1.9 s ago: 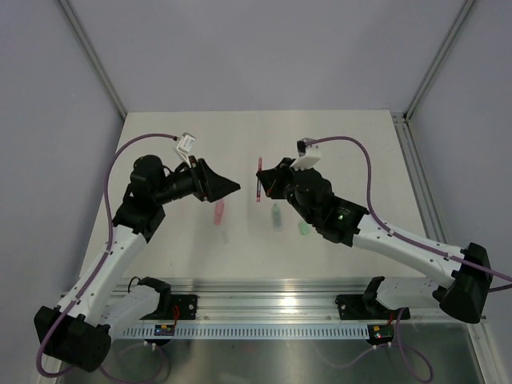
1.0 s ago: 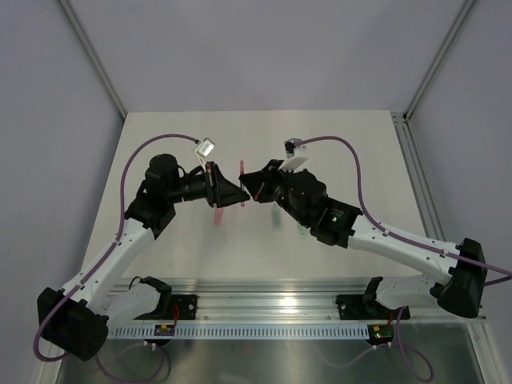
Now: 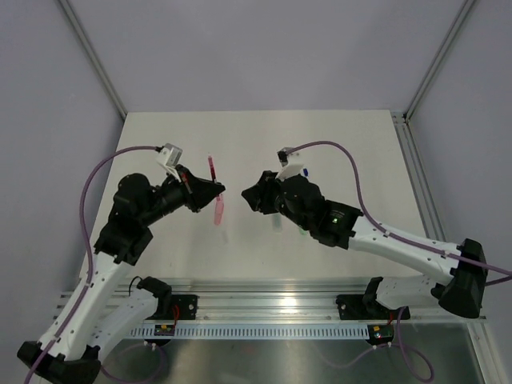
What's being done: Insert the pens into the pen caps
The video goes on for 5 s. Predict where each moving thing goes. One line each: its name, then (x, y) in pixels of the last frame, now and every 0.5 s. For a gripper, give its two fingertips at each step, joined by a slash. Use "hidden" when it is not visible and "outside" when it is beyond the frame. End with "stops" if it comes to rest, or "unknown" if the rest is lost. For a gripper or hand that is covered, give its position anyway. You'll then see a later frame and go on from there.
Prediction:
thin red pen: (214, 178) (200, 174) (196, 173) (197, 173) (197, 173) (201, 181) (205, 191) (212, 207) (226, 213) (243, 202) (245, 204)
clear pen cap: (225, 236) (225, 236) (225, 236) (225, 236) (225, 236) (229, 237) (234, 237) (242, 235) (252, 212) (269, 183) (257, 172)
robot's left gripper: (222, 185)/(223, 185) (204, 178)/(204, 178) (206, 178)/(207, 178) (207, 178)/(208, 179) (208, 179)/(209, 179) (210, 178)/(210, 179) (212, 198)/(212, 198) (220, 214)/(221, 214) (232, 222)/(233, 223) (250, 209)/(251, 210) (252, 213)/(253, 214)
robot's right gripper: (244, 192)/(251, 192) (232, 232)/(237, 231) (224, 237)/(231, 235) (223, 236)/(227, 235) (224, 235)/(227, 235) (226, 234)/(227, 234) (236, 237)/(237, 237) (243, 228)/(244, 228) (252, 210)/(253, 210) (272, 178)/(273, 178) (258, 166)/(259, 165)

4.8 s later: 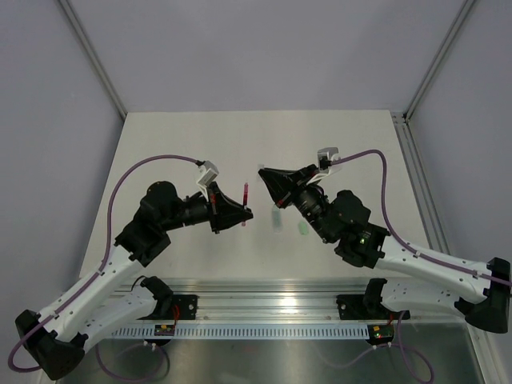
thin red pen: (245, 204) (246, 205) (245, 204) (244, 206) (244, 210) (242, 213) (243, 213) (244, 216) (241, 215) (239, 211) (239, 210)
clear pen cap: (260, 174) (252, 168) (247, 172) (245, 177) (245, 183) (245, 186) (246, 186) (246, 188) (242, 188) (238, 185) (237, 183)
robot's left gripper: (252, 213)/(252, 213) (252, 213)/(253, 214) (252, 214)/(252, 214) (251, 213)/(251, 214) (250, 219)/(250, 219) (249, 220)/(250, 221) (250, 220)/(251, 221) (251, 222)/(251, 223) (248, 226)/(248, 227) (247, 218)/(247, 219) (247, 218)/(248, 219)
robot's right gripper: (262, 169)/(263, 168) (254, 163)/(255, 163) (246, 168)/(247, 167) (248, 173)/(248, 172) (247, 181)/(247, 180) (248, 183)/(249, 182) (248, 183)/(249, 182) (247, 186)/(248, 186) (244, 191)/(244, 191) (239, 218)/(247, 206) (235, 186)/(253, 169)

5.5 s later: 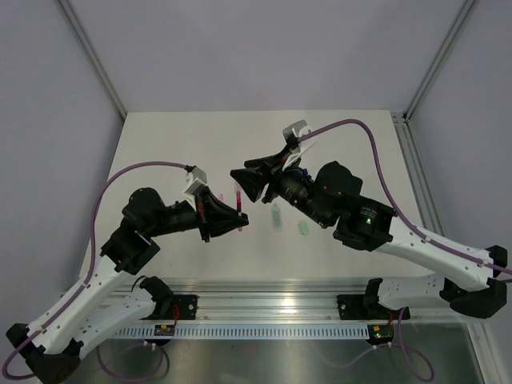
robot's right gripper: (232, 170)/(244, 162) (230, 173)/(236, 168) (230, 173)/(232, 172) (231, 169)/(233, 168) (229, 172)/(231, 170) (230, 170)/(232, 169) (233, 165)/(235, 163) (232, 171)/(233, 169) (235, 166)/(237, 165) (233, 168)/(234, 167) (231, 176)/(233, 174)

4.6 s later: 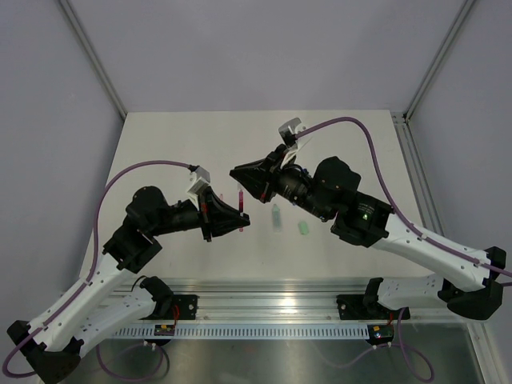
thin red pen: (241, 210) (242, 212) (242, 215) (241, 227) (232, 246) (234, 243) (237, 222) (250, 206) (278, 191) (281, 190) (283, 193)
clear pen cap: (240, 182) (241, 190) (244, 193) (243, 205) hidden (235, 219) (237, 199) (252, 182) hidden hidden hidden
robot's left gripper: (249, 219)/(250, 220) (249, 220)/(249, 221) (249, 223)/(249, 224) (246, 235)/(247, 236) (239, 253)/(239, 254) (238, 249)/(239, 250) (244, 228)/(244, 229) (241, 210)/(248, 220) (220, 207)/(237, 226) (212, 208)/(232, 227) (211, 207)/(232, 224)
robot's right gripper: (232, 169)/(234, 168) (233, 179)/(234, 177) (236, 182)/(238, 181) (235, 197)/(236, 196) (219, 217)/(220, 216) (228, 212)/(229, 212) (230, 214)/(235, 212) (247, 198)/(248, 198) (278, 185)/(279, 184) (281, 186)/(282, 186) (283, 190)/(284, 190)

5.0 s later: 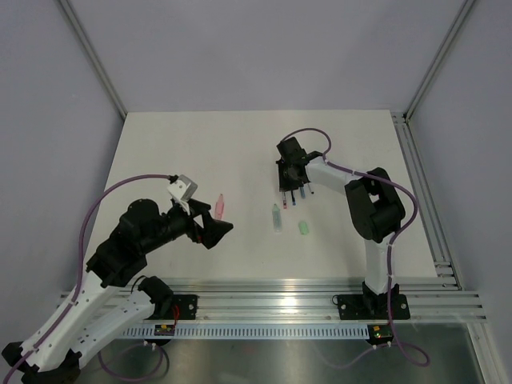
green highlighter: (277, 218) (277, 218) (277, 218) (277, 218) (276, 204) (271, 194) (264, 194) (256, 194) (252, 194) (249, 194) (248, 194)
robot's left gripper: (211, 207)/(232, 224) (209, 207)/(231, 223) (207, 206)/(230, 220) (218, 179)/(242, 190) (226, 191)/(249, 199) (240, 194)/(255, 202) (249, 197)/(261, 207) (254, 201)/(261, 207) (258, 204)/(259, 205) (250, 202)/(251, 203) (249, 203)/(250, 204)
robot's right gripper: (282, 190)/(284, 190) (282, 189)/(287, 188) (272, 195)/(284, 194) (275, 215)/(284, 213) (273, 210)/(277, 209) (272, 172)/(276, 172) (261, 183)/(265, 183) (252, 188)/(256, 188) (256, 187)/(260, 187) (281, 204)/(292, 203) (303, 228)/(316, 228)

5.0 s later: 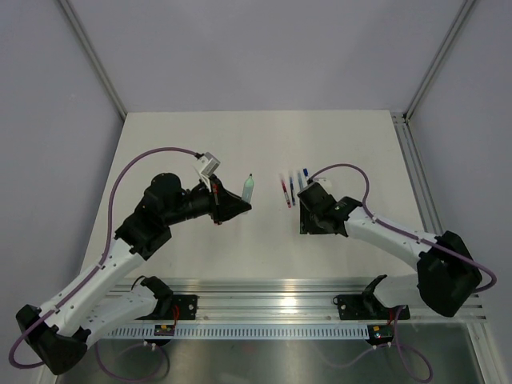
green highlighter cap: (303, 228) (303, 228) (302, 228) (302, 228) (302, 228) (302, 228) (300, 220) (287, 178) (252, 168) (251, 171) (250, 177)
robot's right gripper: (303, 229)/(316, 229) (298, 226)/(311, 226) (297, 223)/(303, 222) (296, 225)/(305, 224) (295, 226)/(305, 225) (298, 228)/(307, 227) (300, 227)/(304, 226) (289, 166)/(293, 167) (250, 165)/(256, 165) (249, 169)/(255, 169) (246, 177)/(251, 177)

